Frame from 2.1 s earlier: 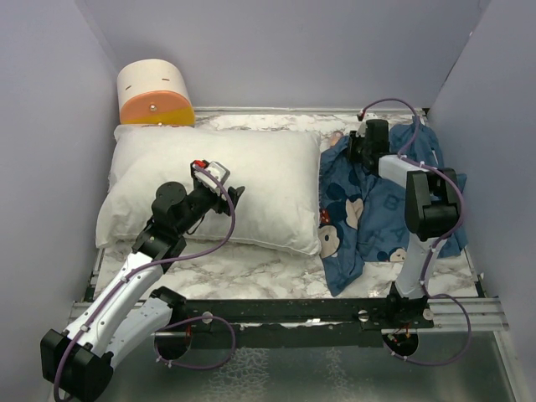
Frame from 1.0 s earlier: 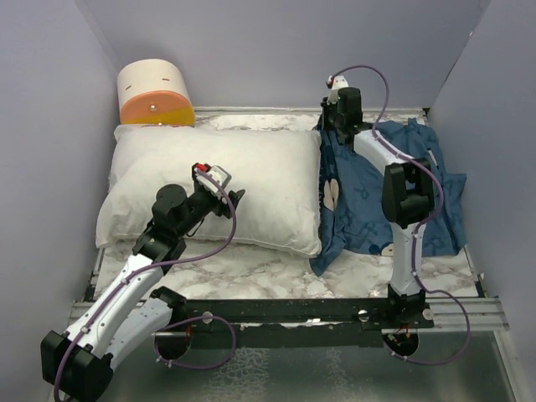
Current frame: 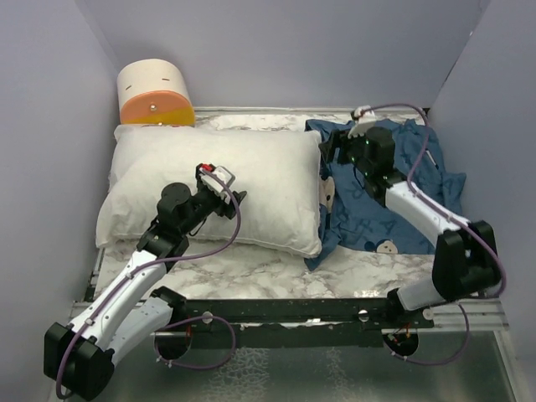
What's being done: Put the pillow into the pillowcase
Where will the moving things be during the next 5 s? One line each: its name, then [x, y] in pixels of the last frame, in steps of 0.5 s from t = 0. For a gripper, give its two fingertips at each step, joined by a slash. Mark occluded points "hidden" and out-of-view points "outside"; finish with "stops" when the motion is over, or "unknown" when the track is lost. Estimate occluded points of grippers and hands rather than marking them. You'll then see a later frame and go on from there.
robot's left gripper: [227, 175]/[247, 192] [261, 197]/[275, 208] [311, 271]/[328, 293] [301, 251]/[319, 265] [304, 254]/[304, 254] [293, 260]/[293, 260] [290, 262]/[290, 262] [290, 265]/[290, 265] [291, 266]/[291, 267] [287, 267]/[288, 267] [282, 266]/[282, 267]
robot's right gripper: [319, 144]/[338, 141] [329, 196]/[343, 196] [333, 211]/[340, 212] [334, 216]/[341, 218] [331, 213]/[339, 217] [321, 204]/[329, 208] [328, 206]/[330, 206] [324, 211]/[331, 213] [325, 215]/[327, 216] [332, 210]/[333, 210] [336, 209]/[337, 209]

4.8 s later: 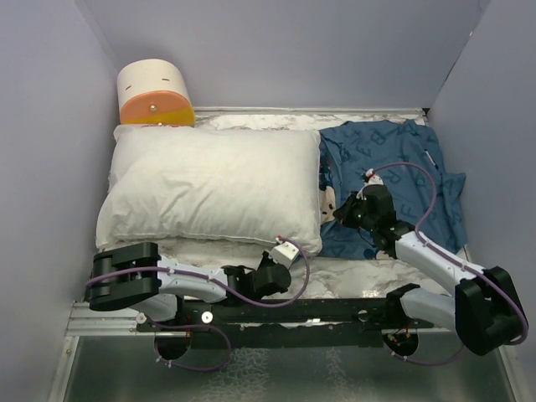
robot's left gripper: [283, 267]/[283, 267] [277, 270]/[278, 270] [271, 268]/[284, 280] [283, 240]/[298, 251] [331, 195]/[333, 196] [328, 196]/[330, 196] [322, 179]/[328, 183] [269, 136]/[290, 150] [249, 159]/[270, 175] [241, 167]/[261, 183] [241, 167]/[261, 183]
robot's right gripper: [335, 212]/[336, 212] [337, 211]/[339, 212] [333, 199]/[346, 202] [333, 186]/[346, 189] [340, 188]/[340, 188] [344, 181]/[345, 181] [346, 170]/[347, 170] [344, 169]/[345, 170] [341, 189]/[353, 192] [324, 176]/[346, 175] [318, 175]/[338, 173]

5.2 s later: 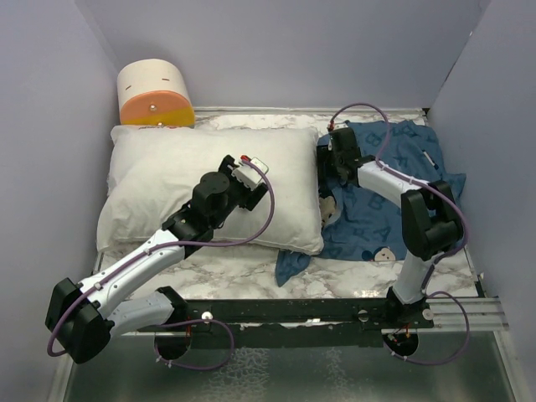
robot's left gripper: [241, 167]/[261, 183] [242, 169]/[262, 186] [247, 173]/[265, 192] [247, 173]/[266, 192] [248, 173]/[266, 192] [248, 173]/[266, 192] [249, 174]/[267, 193] [256, 181]/[270, 207] [283, 154]/[292, 183] [289, 169]/[290, 173] [282, 189]/[282, 189]
robot's right gripper: [319, 171]/[336, 169] [329, 167]/[331, 167] [329, 165]/[334, 165] [332, 156]/[337, 156] [326, 164]/[332, 163] [331, 166]/[334, 166] [332, 164]/[333, 164] [329, 148]/[330, 148] [329, 131]/[330, 131] [330, 135]/[331, 135] [330, 138]/[330, 138]

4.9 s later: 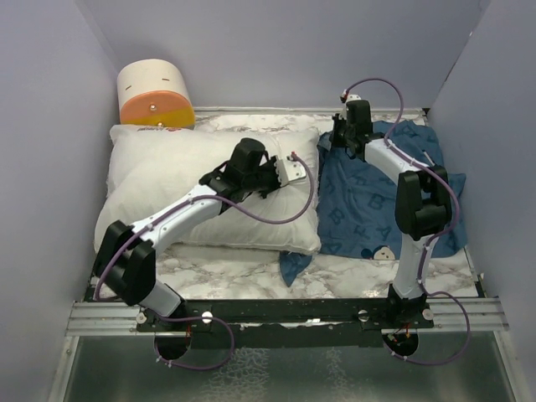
white pillow: [212, 188] [210, 191] [210, 194] [214, 198] [219, 202] [217, 196] [214, 189] [214, 187] [213, 186] [213, 186] [212, 182]
blue patterned pillowcase: [384, 193] [383, 193] [382, 193] [382, 192] [382, 192] [374, 179] [367, 169] [365, 168] stops
robot's left gripper: [285, 181]/[285, 181] [284, 193]/[285, 193] [286, 188]/[286, 189] [291, 185]/[291, 186] [301, 197]/[301, 198] [296, 172]/[296, 172] [290, 165]/[291, 167] [262, 149]/[280, 167] [281, 216]/[291, 241] [301, 225]/[298, 252] [299, 206]/[299, 211]
robot's right gripper: [331, 138]/[331, 138] [324, 134]/[324, 134] [318, 126]/[319, 126] [296, 138]/[297, 138] [300, 141]/[300, 141] [290, 141]/[291, 141] [287, 151]/[294, 148] [313, 165]/[332, 159] [326, 192]/[343, 194] [328, 197]/[342, 200] [328, 199]/[338, 203]

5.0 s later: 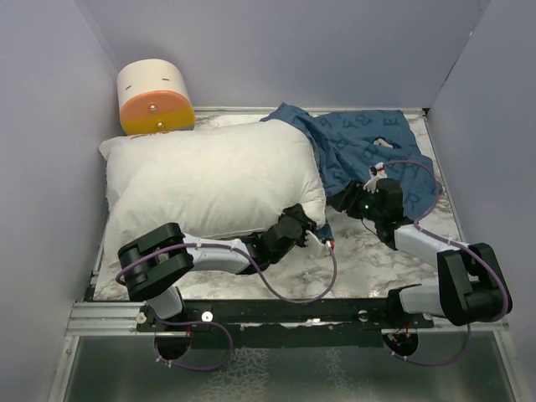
white pillow: [212, 182] [201, 176] [199, 176] [199, 175] [197, 173] [196, 172] [197, 172] [198, 172] [198, 172] [204, 181] [206, 183]
blue patterned pillowcase: [364, 164] [364, 162] [363, 162] [363, 163] [363, 163] [364, 165] [364, 168] [364, 170] [361, 177] [364, 178] [365, 179]
robot's left gripper: [299, 206]/[299, 210] [285, 187]/[285, 188] [283, 188]/[283, 189] [282, 188]/[283, 188] [281, 181]/[282, 182] [287, 176]/[288, 177] [288, 167]/[289, 168] [295, 167]/[295, 168] [293, 166]/[294, 167] [296, 203]/[301, 213] [288, 200]/[297, 213]
robot's right gripper: [328, 199]/[338, 203] [323, 171]/[328, 173] [313, 174]/[320, 176] [303, 173]/[309, 173] [316, 191]/[316, 191] [305, 177]/[305, 177] [297, 191]/[297, 191] [290, 187]/[290, 187] [281, 178]/[281, 178] [303, 203]/[304, 203] [309, 215]/[310, 215]

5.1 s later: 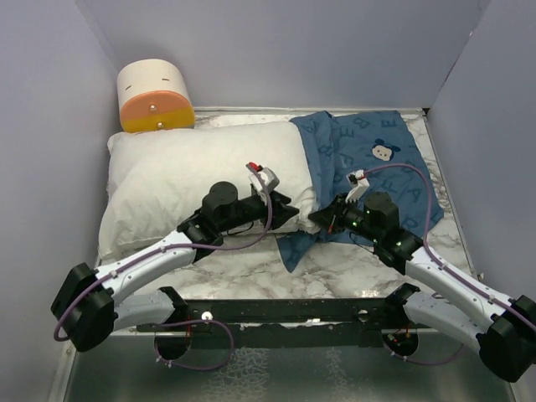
white pillow: [207, 183] [208, 182] [204, 175] [207, 177] [209, 180] [210, 180] [210, 178] [216, 177] [216, 172] [212, 170] [211, 173]
robot's left gripper: [293, 201]/[299, 210] [303, 204]/[303, 204] [301, 166]/[302, 166] [311, 181]/[311, 181] [302, 196]/[310, 206] [310, 223]/[311, 223] [318, 208]/[318, 208] [327, 193]/[327, 193] [331, 170]/[331, 170] [320, 158]/[320, 158] [324, 217]/[330, 225]
robot's right gripper: [309, 215]/[310, 215] [310, 210]/[310, 210] [305, 196]/[306, 195] [301, 190]/[302, 190] [320, 199]/[321, 198] [320, 204]/[321, 204] [322, 205]/[323, 205] [320, 209]/[320, 208] [315, 197]/[315, 197] [303, 188]/[304, 188] [306, 224]/[308, 224]

